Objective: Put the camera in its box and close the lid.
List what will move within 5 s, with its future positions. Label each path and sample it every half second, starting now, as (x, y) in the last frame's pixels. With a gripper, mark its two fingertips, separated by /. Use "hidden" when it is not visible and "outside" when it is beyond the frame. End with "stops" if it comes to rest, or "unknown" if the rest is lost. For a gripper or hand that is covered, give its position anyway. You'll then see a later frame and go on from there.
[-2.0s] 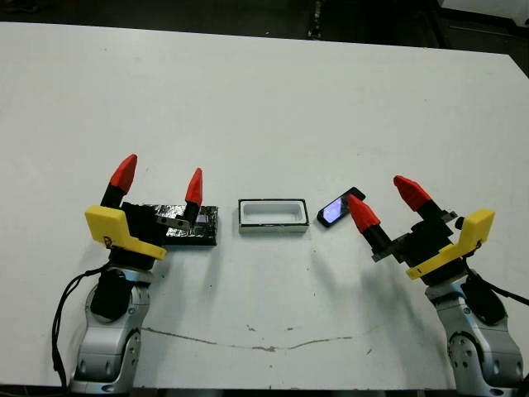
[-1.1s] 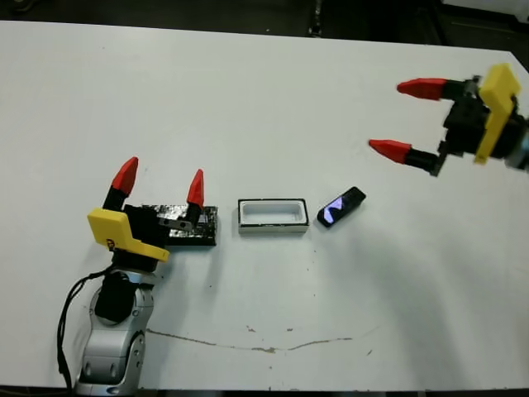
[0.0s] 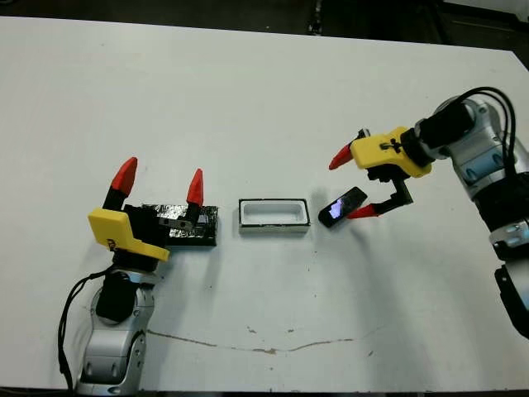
small black camera: (341, 207) (341, 207) (341, 207) (341, 206) (343, 202) (324, 141) (276, 171) (269, 192) (269, 197) (274, 205) (276, 206)
right gripper: (346, 217)/(329, 169) (347, 224)/(329, 178) (338, 224)/(326, 186) (331, 218)/(326, 198) (336, 213)/(329, 195) (311, 149)/(318, 127) (263, 177)/(269, 156) (254, 198)/(260, 178) (254, 205)/(259, 184) (260, 213)/(264, 193) (264, 216)/(266, 196)

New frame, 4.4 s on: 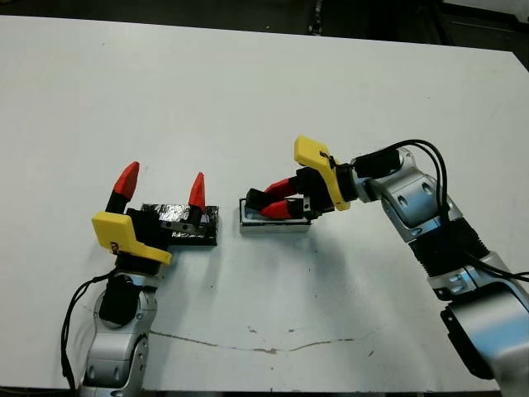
left gripper: (137, 161)/(202, 172) (137, 162)/(202, 173) (137, 162)/(202, 173) (138, 162)/(202, 173) (138, 162)/(203, 173) (139, 163)/(203, 173) (138, 162)/(203, 172) (134, 128)/(191, 164) (154, 119)/(174, 179) (182, 153)/(178, 215) (195, 189)/(182, 247)
right gripper: (260, 213)/(264, 193) (263, 216)/(265, 195) (267, 219)/(267, 197) (280, 219)/(277, 190) (290, 208)/(287, 161) (308, 181)/(312, 127) (328, 157)/(353, 120) (359, 201)/(377, 189) (376, 214)/(383, 209) stops

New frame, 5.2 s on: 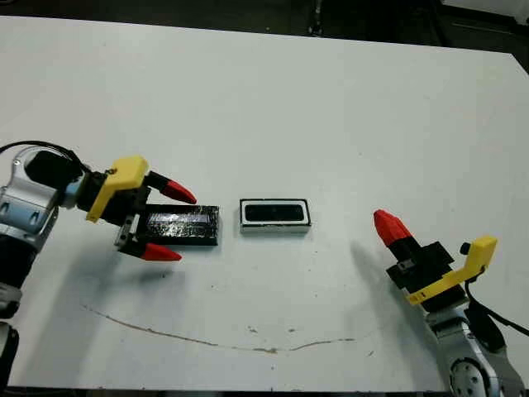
glossy black box lid: (177, 225) (178, 225) (179, 224) (179, 224) (205, 202) (235, 198) (245, 201) (252, 203) (259, 205) (265, 207) (271, 209)
left gripper: (196, 202)/(182, 258) (191, 203)/(182, 252) (187, 204)/(182, 246) (182, 205)/(182, 241) (203, 187)/(209, 217) (229, 185)/(239, 213) (240, 188)/(249, 216) (247, 189)/(255, 218) (254, 190)/(262, 220) (260, 191)/(269, 222) (267, 193)/(275, 223)
right gripper: (374, 213)/(379, 209) (373, 215)/(378, 211) (373, 217)/(377, 214) (373, 219)/(377, 216) (371, 219)/(375, 216) (370, 219)/(374, 216) (369, 219)/(374, 216) (368, 220)/(373, 217) stops

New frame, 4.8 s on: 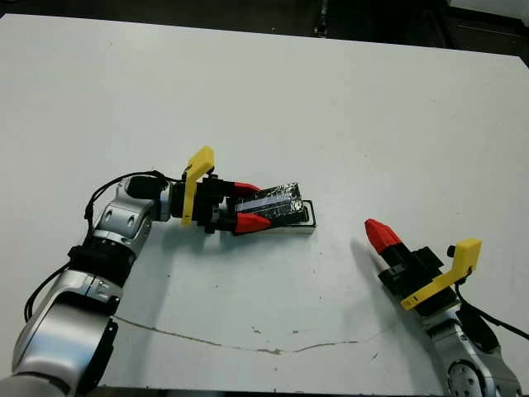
glossy black box lid: (267, 208) (276, 211) (284, 211) (288, 213) (290, 215) (286, 215) (281, 215) (273, 214) stops
left gripper: (263, 192)/(271, 222) (273, 194)/(282, 224) (283, 194)/(292, 226) (288, 195)/(297, 231) (291, 197)/(297, 238) (288, 194)/(294, 239) (286, 192)/(292, 239) (212, 190)/(226, 235) (184, 189)/(202, 231) (213, 101)/(250, 121) (289, 156)/(302, 163)

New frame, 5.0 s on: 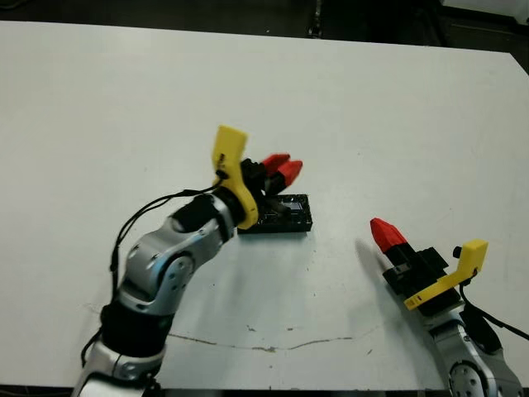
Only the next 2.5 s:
left gripper: (289, 156)/(302, 163) (293, 186)/(299, 189) (260, 162)/(265, 164) (226, 137)/(231, 140) (188, 140)/(193, 142) (160, 167)/(166, 169)
right gripper: (370, 221)/(375, 218) (370, 221)/(375, 218) (373, 211)/(377, 208) (375, 201)/(380, 198) (380, 192)/(385, 189) (386, 187)/(392, 184)

